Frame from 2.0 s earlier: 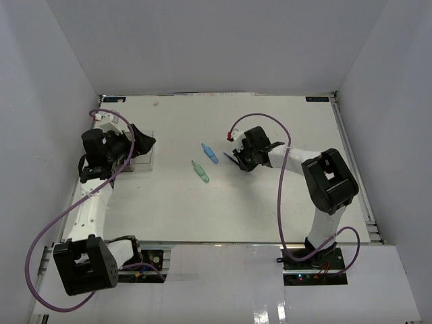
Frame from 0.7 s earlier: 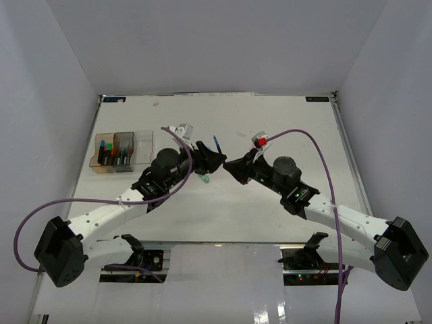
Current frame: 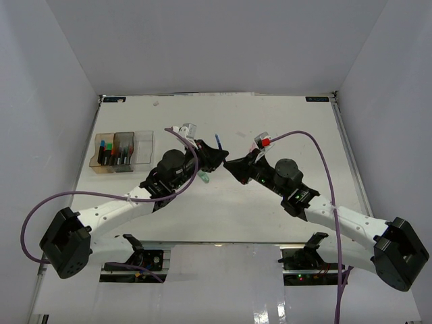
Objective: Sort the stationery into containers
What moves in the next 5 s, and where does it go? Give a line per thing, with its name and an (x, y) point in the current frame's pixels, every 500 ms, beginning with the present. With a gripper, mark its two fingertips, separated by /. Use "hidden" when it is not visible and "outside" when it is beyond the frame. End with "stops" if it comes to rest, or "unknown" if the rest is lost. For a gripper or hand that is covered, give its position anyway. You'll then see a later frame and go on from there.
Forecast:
blue pen: (221, 148) (205, 140) (175, 134) (177, 139) (178, 142) stops
robot's left gripper: (226, 151)/(227, 151) (212, 144)/(213, 144) (179, 134)/(180, 134) (181, 143)/(182, 143) stops
robot's right gripper: (224, 163)/(225, 163) (223, 166)/(237, 158) (235, 133)/(249, 127) (235, 138)/(245, 131) (237, 135)/(244, 130) (242, 133)/(243, 132) (236, 167)/(237, 166) (230, 186)/(236, 182) (234, 186)/(241, 180) (237, 178)/(244, 173) (234, 174)/(240, 169)

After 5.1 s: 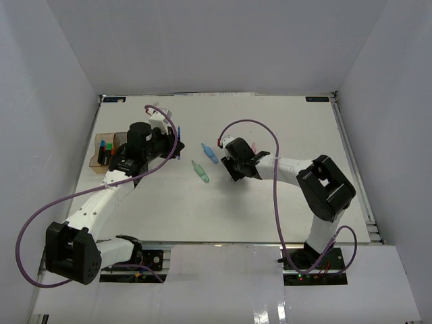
blue pen: (179, 142) (179, 142) (179, 142) (179, 142) (183, 145) (190, 148) (194, 150) stops
clear pen cap: hidden hidden hidden hidden hidden (207, 121) (199, 121) (190, 129) (190, 127) (191, 125) (192, 125)
robot's left gripper: (182, 144)/(183, 144) (181, 144)/(183, 144) (181, 143)/(183, 144) (181, 143)/(183, 144) (184, 144)/(185, 145) (194, 149)/(195, 150) (200, 152)/(200, 153) stops
robot's right gripper: (234, 174)/(241, 169) (227, 165)/(236, 162) (228, 176)/(235, 174) (228, 177)/(231, 176) (224, 169)/(226, 169) (210, 124)/(212, 123) (197, 114)/(199, 113) (188, 128)/(189, 127) (187, 129)/(188, 128) (190, 124)/(191, 123) (190, 124)/(191, 123)

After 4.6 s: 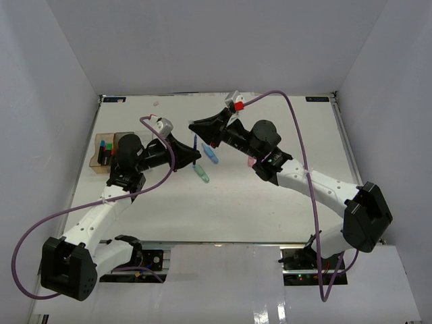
blue pen: (195, 151) (195, 150) (195, 150) (195, 151) (194, 152) (195, 149) (196, 145) (194, 144) stops
robot's left gripper: (200, 153)/(201, 154) (200, 153)/(201, 154) (200, 153)/(201, 154) (200, 153)/(201, 154) (199, 154)/(200, 155) (200, 151)/(200, 152) (201, 146)/(202, 147) stops
robot's right gripper: (190, 124)/(191, 123) (190, 124)/(192, 123) (192, 123)/(193, 122) (192, 127)/(193, 125) (192, 130)/(193, 128) (193, 129)/(194, 127) (193, 126)/(194, 124) (193, 141)/(194, 138) (193, 155)/(203, 138) (198, 132)/(213, 111) (183, 125)/(194, 110)

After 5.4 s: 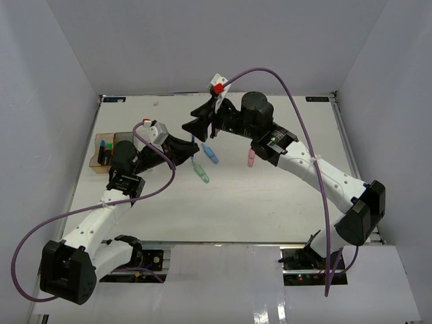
blue pen: (192, 144) (193, 146) (194, 149) (194, 152) (195, 151) (195, 151) (195, 152) (197, 157) (197, 169) (195, 186) (190, 193)
robot's left gripper: (198, 145)/(199, 147) (199, 145)/(199, 147) (199, 149)/(200, 150) (199, 154)/(199, 155) (199, 152)/(199, 153) (200, 151)/(201, 152) (199, 151)/(200, 152) (201, 160)/(202, 161) (202, 158)/(204, 164) (203, 155)/(207, 164) (189, 165)/(199, 168)
robot's right gripper: (182, 126)/(190, 114) (183, 125)/(186, 119) (183, 129)/(185, 127) (185, 136)/(186, 134) (184, 135)/(185, 133) (182, 138)/(183, 136) (185, 137)/(185, 135) (187, 142)/(188, 140) (194, 151)/(195, 149) (203, 145)/(204, 143) (227, 165)/(228, 164)

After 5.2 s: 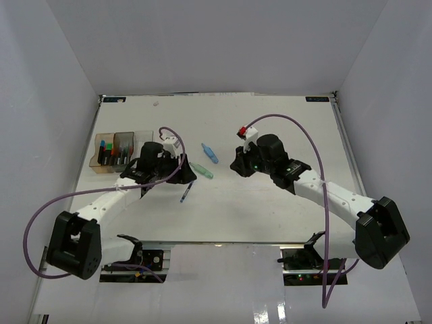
blue pen: (186, 192) (185, 190) (185, 187) (193, 172) (212, 149) (213, 151) (214, 153) stops
clear pen cap: hidden (238, 178) (236, 179) (234, 168) (231, 132) (227, 133) (223, 134) (220, 135) stops
robot's left gripper: (185, 175)/(196, 177) (183, 188)/(192, 189) (185, 188)/(186, 188) (195, 170)/(195, 170) (214, 150)/(214, 150) (216, 157)/(216, 157) stops
robot's right gripper: (231, 166)/(232, 165) (233, 172)/(234, 171) (230, 173)/(231, 172) (229, 165)/(230, 164) (227, 118)/(229, 116) (216, 116)/(218, 115) (214, 124)/(215, 122) (213, 126)/(214, 125) (214, 127)/(215, 125) (214, 130)/(214, 128) (214, 131)/(214, 130)

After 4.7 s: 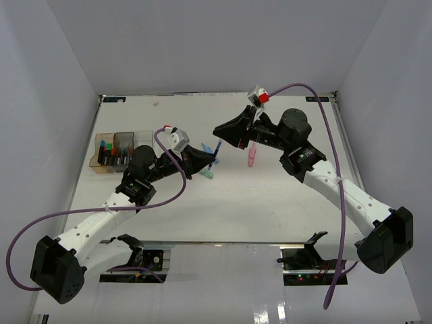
robot's right gripper: (214, 130)/(214, 129) (213, 132)/(214, 130) (212, 135)/(213, 134) (212, 137)/(213, 135) (210, 139)/(210, 138) (210, 141)/(211, 139) (211, 141)/(212, 137) (209, 144)/(214, 133) (214, 149)/(220, 135) (215, 154)/(221, 142) (213, 152)/(217, 142)

